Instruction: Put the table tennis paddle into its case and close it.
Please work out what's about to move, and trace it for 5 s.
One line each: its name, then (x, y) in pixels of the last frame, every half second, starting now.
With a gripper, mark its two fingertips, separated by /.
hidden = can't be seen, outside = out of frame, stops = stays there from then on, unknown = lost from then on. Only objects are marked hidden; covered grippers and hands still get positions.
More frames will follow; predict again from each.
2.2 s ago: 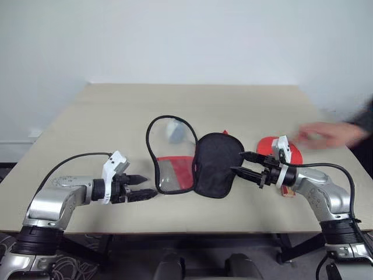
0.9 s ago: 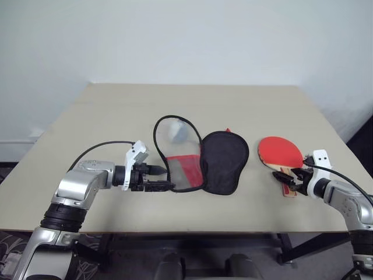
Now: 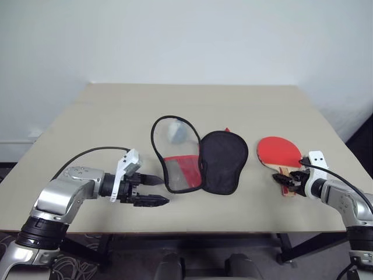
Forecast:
red table tennis paddle: (282, 159) (264, 145) (249, 129) (231, 137) (220, 146) (215, 148) (210, 150) (206, 153) (205, 155) stops
red and black paddle case: (199, 157) (194, 158) (193, 158) (190, 159) (184, 161) (180, 164) (174, 168) (171, 171) stops
blue plush zipper charm: (178, 131) (177, 131) (175, 131) (173, 131) (168, 131) (164, 132) (157, 135) (154, 137) stops
left gripper: (170, 201)/(164, 181) (169, 198)/(163, 179) (172, 197)/(167, 178) (176, 195)/(171, 177) (178, 193)/(175, 175) (179, 192)/(175, 174) (179, 193)/(175, 175) (179, 192)/(175, 174) (179, 190)/(175, 172) (180, 187)/(174, 169) (180, 185)/(173, 167)
right gripper: (272, 175)/(289, 173) (269, 163)/(280, 161) (250, 146)/(260, 143) (230, 152)/(237, 146) (220, 159)/(227, 153) (216, 163)/(222, 156) (210, 164)/(218, 157) (212, 162)/(225, 157) (217, 161)/(234, 159) (211, 172)/(221, 169) (213, 174)/(219, 170)

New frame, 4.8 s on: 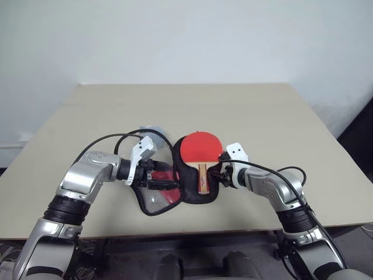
red table tennis paddle: (202, 155) (203, 155) (225, 152) (247, 155) (253, 162) (253, 162) (253, 162) (252, 163) (244, 170) stops
red and black paddle case: (170, 171) (173, 170) (201, 173) (222, 177) (225, 181) (225, 181) (225, 181) (224, 182) (221, 188) stops
blue plush zipper charm: (153, 137) (155, 137) (173, 140) (192, 143) (198, 144) (198, 144) (198, 144) (197, 145) (195, 148) stops
left gripper: (180, 185)/(173, 167) (179, 185)/(173, 167) (178, 185)/(172, 168) (178, 185)/(171, 168) (177, 185)/(171, 168) (179, 185)/(172, 168) (180, 184)/(173, 167) (180, 184)/(174, 167) (181, 184)/(174, 168) (181, 183)/(175, 167) (149, 171)/(142, 155)
right gripper: (211, 173)/(220, 170) (215, 175)/(219, 170) (239, 166)/(243, 163) (261, 170)/(265, 167) (267, 181)/(271, 177) (258, 183)/(268, 177) (249, 185)/(264, 177) (250, 186)/(263, 178) (253, 191)/(262, 183) (248, 190)/(259, 180) (249, 158)/(265, 150)

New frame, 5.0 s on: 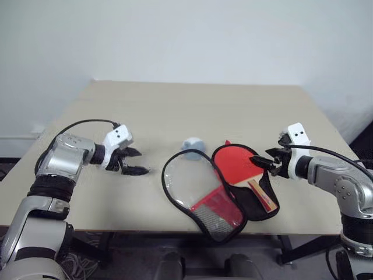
red and black paddle case: (221, 190) (221, 189) (238, 179) (246, 177) stops
blue plush zipper charm: (194, 149) (194, 149) hidden hidden hidden (196, 148) (197, 152) (202, 148) (208, 135) (218, 129) (229, 140)
left gripper: (149, 171)/(142, 155) (179, 191)/(177, 170) (216, 177)/(209, 160) (221, 162)/(210, 144) (204, 148)/(191, 132) (195, 138)/(180, 126) (203, 144)/(190, 138) (210, 147)/(202, 140) (212, 140)/(210, 127) (224, 137)/(222, 121) (236, 138)/(227, 131)
right gripper: (249, 158)/(265, 150) (249, 150)/(267, 143) (268, 107)/(286, 105) (257, 115)/(275, 113) (236, 144)/(254, 140) (224, 163)/(241, 158) (223, 164)/(240, 158) (223, 167)/(239, 159) (224, 168)/(239, 159) (224, 170)/(238, 160) (228, 166)/(243, 157)

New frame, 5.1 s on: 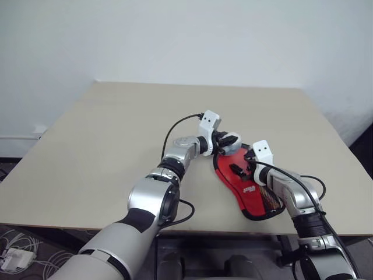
red table tennis paddle: (244, 171) (244, 171) (244, 171) (244, 171) (244, 171) (244, 171) (244, 171) (244, 172) (246, 173) (247, 174) (249, 178)
red and black paddle case: (248, 179) (248, 179) (248, 179) (248, 179) (248, 179) (248, 179) (248, 179) (248, 179) (249, 181) (250, 182) (250, 186)
blue plush zipper charm: (231, 143) (233, 146) (233, 146) (232, 146) (232, 146) (232, 143) (235, 131) (257, 134) (280, 156) (303, 177) (301, 184)
left gripper: (238, 138)/(228, 133) (241, 134)/(231, 127) (238, 170)/(231, 156) (244, 174)/(237, 160) (237, 174)/(229, 162) (230, 168)/(222, 158) (225, 164)/(219, 155) (223, 166)/(216, 156) (224, 166)/(217, 157) (226, 166)/(218, 157) (234, 170)/(226, 160)
right gripper: (229, 165)/(244, 156) (236, 163)/(252, 152) (255, 140)/(273, 139) (237, 137)/(253, 134) (228, 140)/(241, 137) (227, 144)/(237, 140) (230, 135)/(239, 130) (251, 138)/(260, 132) (276, 159)/(286, 152) (301, 180)/(311, 172) (299, 188)/(310, 179)

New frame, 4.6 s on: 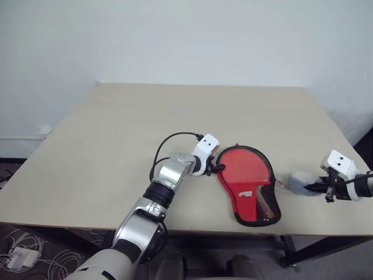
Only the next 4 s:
blue plush zipper charm: (305, 183) (300, 185) (295, 186) (301, 199) (308, 220) (293, 237) (274, 214) (286, 212) (297, 209)
left gripper: (226, 166)/(218, 157) (236, 171)/(229, 160) (247, 176)/(239, 164) (252, 179)/(244, 166) (252, 181)/(244, 167) (250, 180)/(242, 167) (249, 180)/(241, 166) (244, 169)/(235, 156) (238, 158)/(229, 147)
right gripper: (303, 187)/(315, 177) (298, 189)/(309, 179) (293, 190)/(304, 182) (300, 204)/(311, 194) (308, 226)/(318, 213) (296, 245)/(301, 228) (277, 222)/(282, 204) (272, 183)/(281, 168) (267, 145)/(281, 133)

